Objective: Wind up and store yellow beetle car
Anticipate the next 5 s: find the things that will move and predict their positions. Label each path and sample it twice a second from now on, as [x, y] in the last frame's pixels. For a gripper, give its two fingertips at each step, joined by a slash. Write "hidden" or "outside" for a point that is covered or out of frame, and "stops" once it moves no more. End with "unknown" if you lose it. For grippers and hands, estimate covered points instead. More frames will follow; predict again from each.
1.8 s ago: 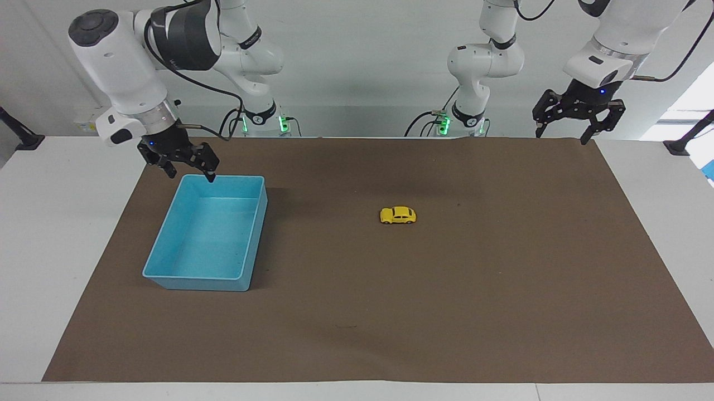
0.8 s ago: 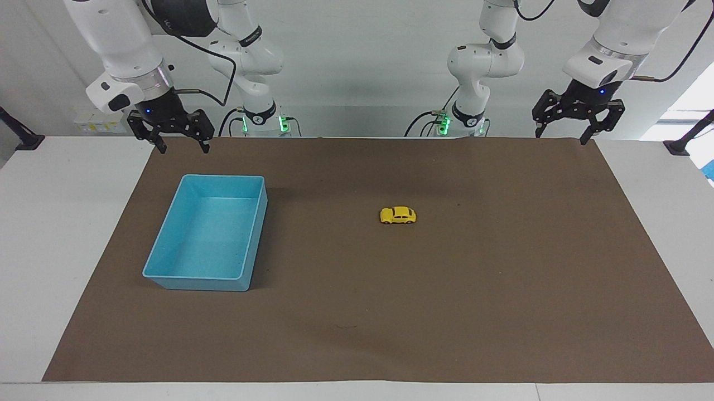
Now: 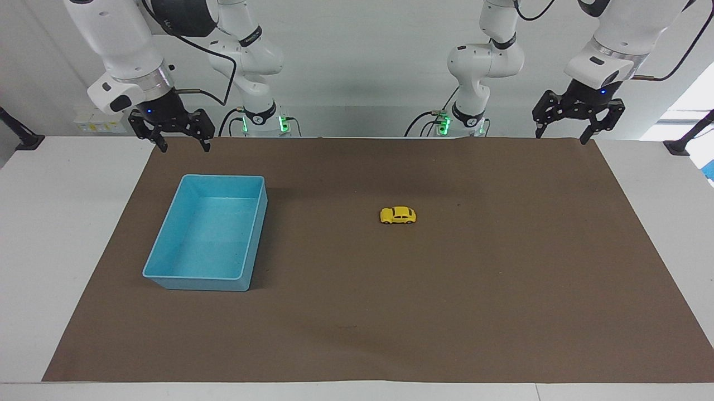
robot's left gripper: [542, 135]/[583, 140] [537, 140]/[574, 137] [514, 148]/[541, 134] [498, 157]/[505, 132] [490, 172]/[482, 144] [456, 192]/[443, 165] [410, 216]/[398, 191] [408, 222]/[395, 199] [408, 226]/[395, 204] [402, 224]/[396, 212] [402, 225]/[397, 213]

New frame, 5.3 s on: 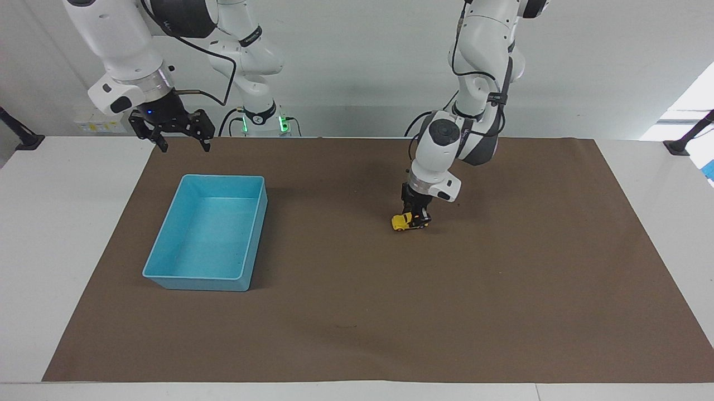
yellow beetle toy car: [409, 222] [447, 231] [456, 233] [442, 234] [366, 236] [300, 239] [283, 241] stops
robot's left gripper: [410, 227]/[405, 215] [451, 237]/[445, 225] [462, 238]/[456, 226] [485, 240]/[469, 214] [486, 241]/[470, 214] [487, 241]/[472, 214] [501, 242]/[487, 214] [512, 228]/[509, 202] [520, 221]/[530, 199] [518, 211]/[547, 204] [525, 183]/[562, 184]
robot's right gripper: [166, 148]/[205, 148] [166, 148]/[205, 148] [166, 148]/[205, 148] [166, 148]/[205, 148] [166, 148]/[205, 148] [166, 148]/[206, 148] [167, 148]/[206, 148] [169, 147]/[208, 149] [182, 145]/[218, 152] [204, 157]/[234, 172] [227, 167]/[247, 188]

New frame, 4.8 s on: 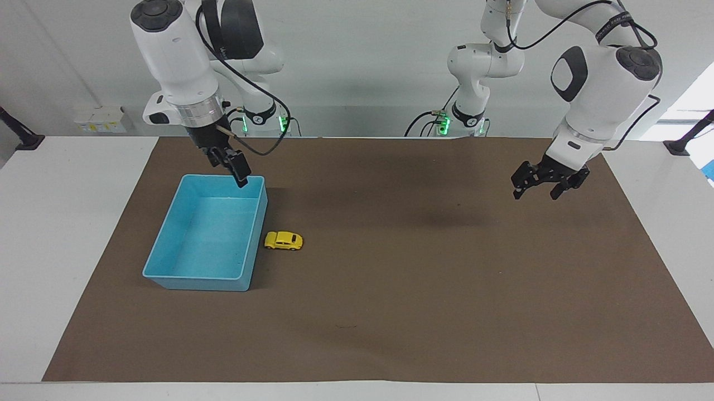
yellow beetle toy car: [283, 241] [283, 241] [283, 241] [283, 241] [283, 241] [283, 241] [286, 240] [292, 235] [289, 218] [288, 200] [269, 193]
robot's left gripper: [520, 195]/[555, 196] [534, 158]/[574, 160] [542, 120]/[584, 125] stops
robot's right gripper: [219, 165]/[243, 184] [240, 173]/[253, 200] [254, 193]/[257, 223] [267, 211]/[263, 240] [277, 222]/[271, 250] [283, 227]/[278, 254] [284, 236]/[281, 250] [294, 227]/[293, 241] [288, 212]/[289, 226] [287, 193]/[292, 207] [269, 185]/[281, 196]

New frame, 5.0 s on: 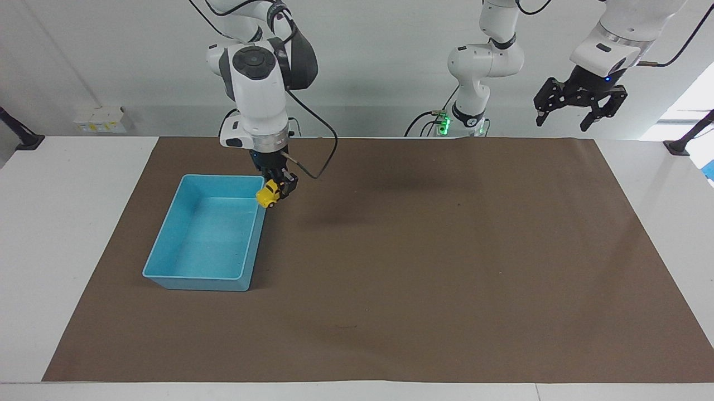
yellow beetle toy car: [271, 193] [245, 194] [215, 198] [196, 205] [199, 218] [208, 227] [213, 229] [219, 228] [227, 231] stops
robot's right gripper: [272, 185]/[283, 196] [242, 185]/[258, 192] [214, 189]/[231, 194] [185, 200]/[203, 202] [192, 211]/[209, 213] [201, 225]/[218, 226] [207, 226]/[223, 227] [212, 225]/[228, 225] [207, 225]/[239, 224] [184, 216]/[218, 217] [159, 190]/[196, 194]

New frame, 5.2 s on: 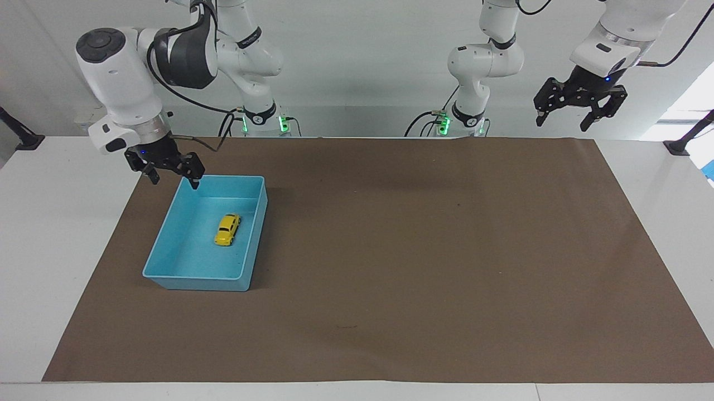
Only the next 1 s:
robot's right gripper: [157, 181]/[194, 186] [158, 157]/[196, 161] [153, 145]/[192, 150]

